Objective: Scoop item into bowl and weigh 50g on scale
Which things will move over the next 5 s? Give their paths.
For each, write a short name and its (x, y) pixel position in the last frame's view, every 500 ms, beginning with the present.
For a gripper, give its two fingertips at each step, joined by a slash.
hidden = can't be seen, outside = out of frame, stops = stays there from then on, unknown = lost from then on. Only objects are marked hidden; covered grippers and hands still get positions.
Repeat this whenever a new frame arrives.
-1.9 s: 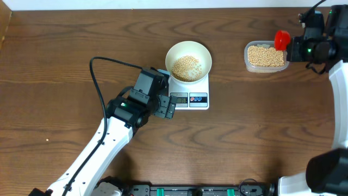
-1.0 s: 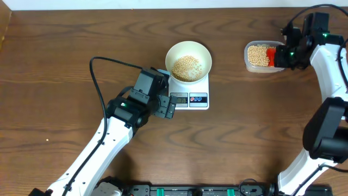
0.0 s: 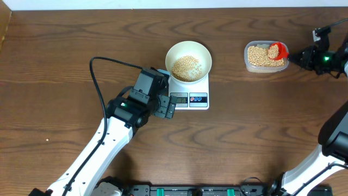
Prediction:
red plastic scoop: (281, 52) (275, 44) (255, 36) (215, 36) (199, 45) (199, 53) (196, 54) (193, 56) (196, 57) stops
robot's right gripper: (288, 57)/(288, 57) (289, 52)/(289, 52) (265, 43)/(265, 43) (220, 43)/(220, 43) (212, 48)/(212, 48) (205, 61)/(205, 61) (203, 57)/(203, 57) (200, 59)/(200, 59) (201, 60)/(201, 60) stops

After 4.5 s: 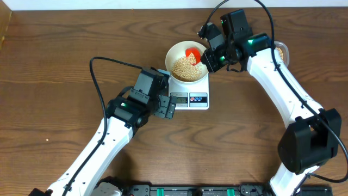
red plastic scoop: (196, 57) (196, 54) (196, 52) (196, 50) (195, 51) (195, 52) (193, 55) (196, 53) (201, 47) (203, 45) (206, 43)
robot's right gripper: (202, 60)/(202, 60) (203, 58)/(203, 58) (206, 54)/(206, 54) (205, 52)/(205, 52) (201, 55)/(201, 55) (203, 55)/(203, 55) (199, 59)/(199, 59) (200, 58)/(200, 58) (214, 49)/(214, 49) stops

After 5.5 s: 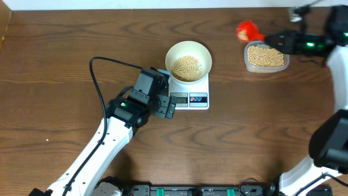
red plastic scoop: (252, 33) (279, 53) (281, 53) hidden hidden (273, 59) (272, 61) (272, 63) stops
robot's right gripper: (267, 40)/(267, 40) (287, 57)/(287, 57) (284, 56)/(284, 56) (273, 55)/(273, 55) (273, 51)/(277, 51) (266, 48)/(279, 55) (260, 55)/(274, 63) (263, 63)/(285, 77) (261, 58)/(284, 64) (275, 58)/(305, 58) (273, 68)/(304, 65)

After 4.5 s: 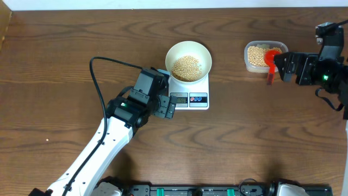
robot's left gripper: (149, 94)/(172, 102) (149, 94)/(172, 102) (149, 94)/(172, 103) (148, 95)/(172, 103) (148, 95)/(172, 103) (148, 95)/(172, 103) (148, 95)/(172, 103) (148, 95)/(172, 103) (148, 95)/(172, 103) (120, 91)/(147, 94) (86, 98)/(117, 96)
robot's right gripper: (275, 58)/(305, 58) (273, 68)/(304, 65) (261, 73)/(293, 63) (255, 99)/(287, 88) (253, 106)/(284, 97) (250, 114)/(280, 104) stops

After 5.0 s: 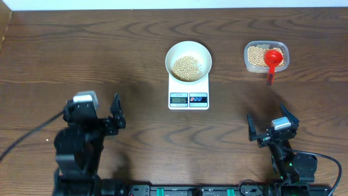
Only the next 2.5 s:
robot's left gripper: (86, 98)/(117, 96) (89, 104)/(118, 103) (95, 110)/(123, 110) stops

